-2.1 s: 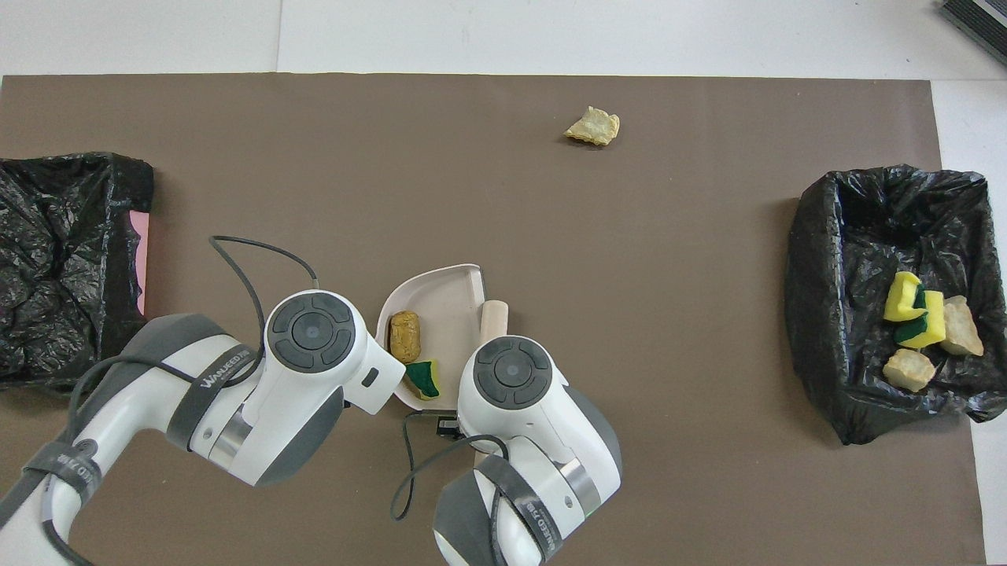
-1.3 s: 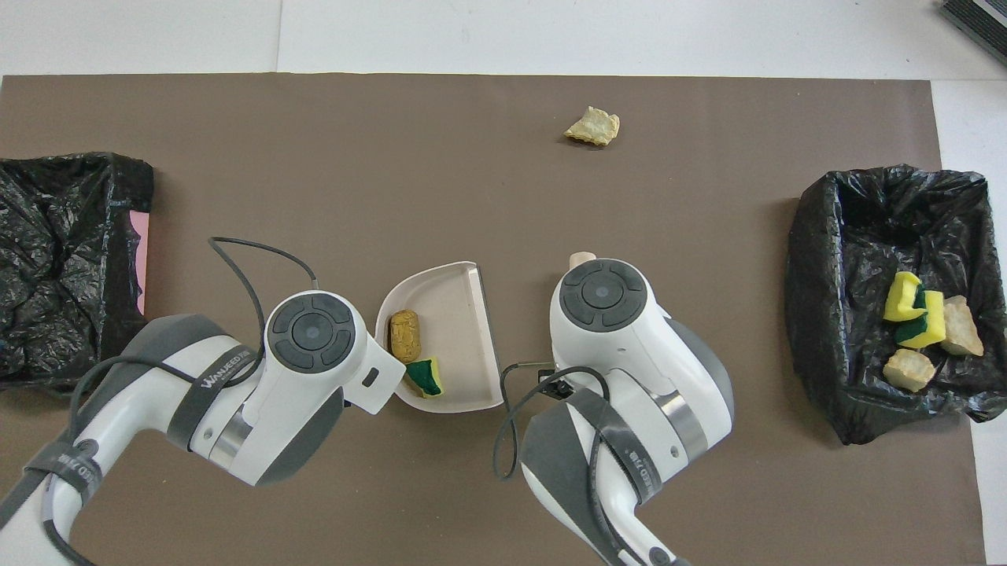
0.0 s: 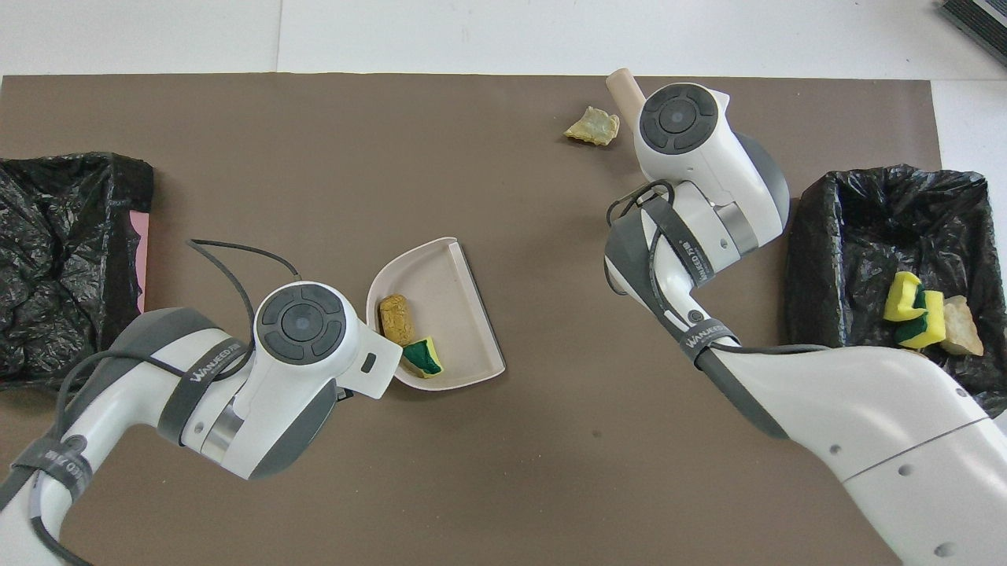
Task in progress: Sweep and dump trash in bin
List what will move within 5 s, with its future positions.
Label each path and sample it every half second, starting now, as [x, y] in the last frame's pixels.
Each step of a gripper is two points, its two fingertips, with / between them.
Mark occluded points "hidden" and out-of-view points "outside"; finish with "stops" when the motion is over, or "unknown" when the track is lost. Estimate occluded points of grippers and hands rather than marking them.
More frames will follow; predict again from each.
beige dustpan: [414, 322] [412, 321] [409, 319] [404, 319] [404, 319] [404, 320] [395, 319] [329, 291] [188, 249] [12, 241] [5, 264]
beige hand brush: [661, 154] [653, 128] [629, 159] [596, 196] [525, 255] [514, 285] [548, 293] [555, 305] [514, 348] [491, 390] [491, 390]
pale yellow food scrap: [593, 127] [592, 128] [575, 148] [544, 198] [480, 252] [443, 292] [429, 309] [363, 285] [219, 247] [24, 246] [1, 273]
brown nugget: [395, 319] [393, 317] [386, 316] [381, 316] [381, 316] [382, 318] [375, 317] [310, 287] [230, 250] hidden hidden
green and yellow sponge piece: [422, 357] [422, 354] [418, 351] [415, 351] [415, 351] [414, 353] [399, 355] [331, 329] [190, 293] [9, 289] hidden
robot's left gripper: [334, 362]/[328, 343] [334, 362]/[327, 344] [331, 366]/[323, 349] [328, 369]/[319, 351] [328, 369]/[318, 351] [328, 369]/[318, 351] [316, 362]/[310, 343] [257, 327]/[253, 307] [70, 284]/[62, 262] outside outside
robot's right gripper: [686, 184]/[672, 191] [678, 148]/[666, 158] [670, 171]/[660, 183] [641, 212]/[632, 224] [575, 283]/[564, 294] [537, 328]/[527, 340] [587, 310]/[576, 321] [600, 332]/[587, 340] [539, 394]/[522, 397] [505, 430]/[486, 431] [528, 415]/[473, 416]

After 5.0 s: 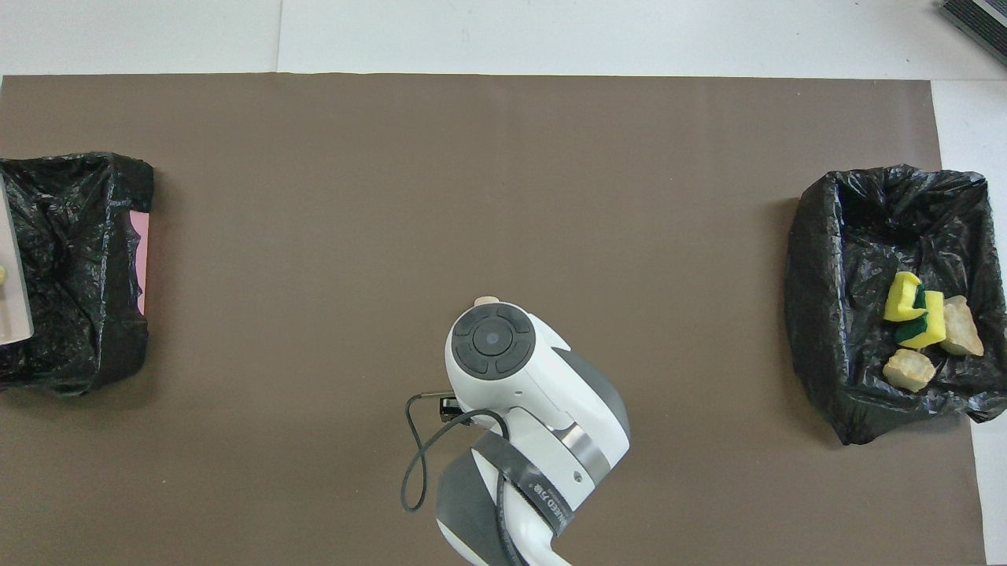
beige dustpan: [5, 264] hidden hidden hidden [40, 226] [133, 194] [269, 166] [364, 152] [431, 150] [468, 169] [480, 186]
pale yellow food scrap: [0, 274] hidden [44, 300] [44, 300] [44, 300] [44, 300] hidden [44, 300] stops
robot's left gripper: outside outside outside outside outside [24, 268]/[8, 247] [208, 259]/[187, 246] [356, 234]/[334, 232] [445, 221]/[424, 222] [476, 241]/[456, 241] [486, 253]/[466, 253]
robot's right gripper: [530, 414]/[474, 415] [628, 350]/[558, 349] [717, 313]/[644, 324] [820, 283]/[746, 295] [896, 268]/[820, 280] [929, 272]/[847, 283] [934, 276]/[851, 288] [955, 287]/[872, 291] [952, 295]/[868, 296] [952, 282]/[868, 283] [950, 264]/[866, 264]

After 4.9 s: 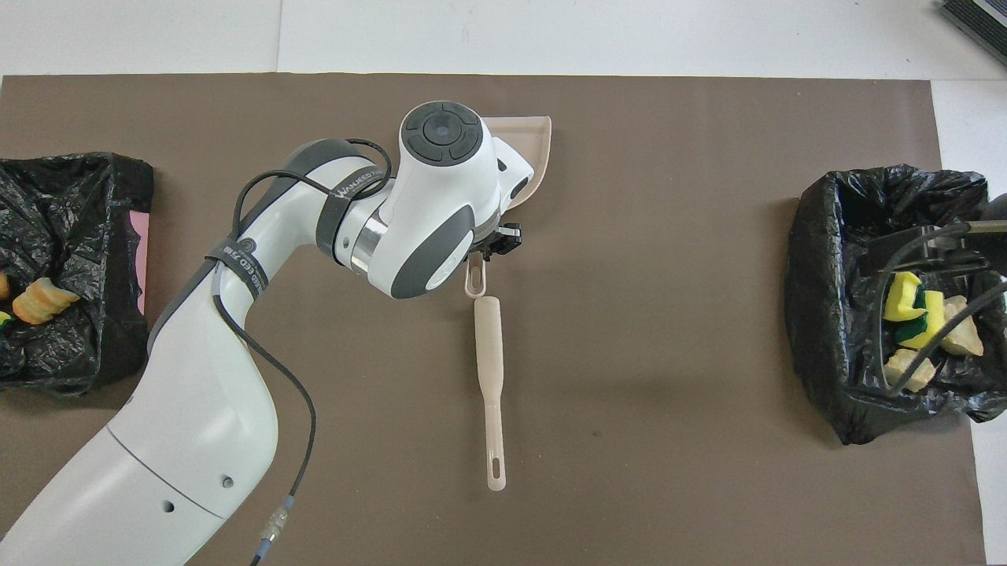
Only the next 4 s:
robot's left gripper: [485, 253]/[465, 253] [497, 259]/[478, 259] [498, 259]/[476, 259] [502, 246]/[456, 247] [425, 223]/[357, 219] [262, 221]/[180, 208] [148, 235]/[55, 222] [121, 269]/[26, 250] [93, 282]/outside

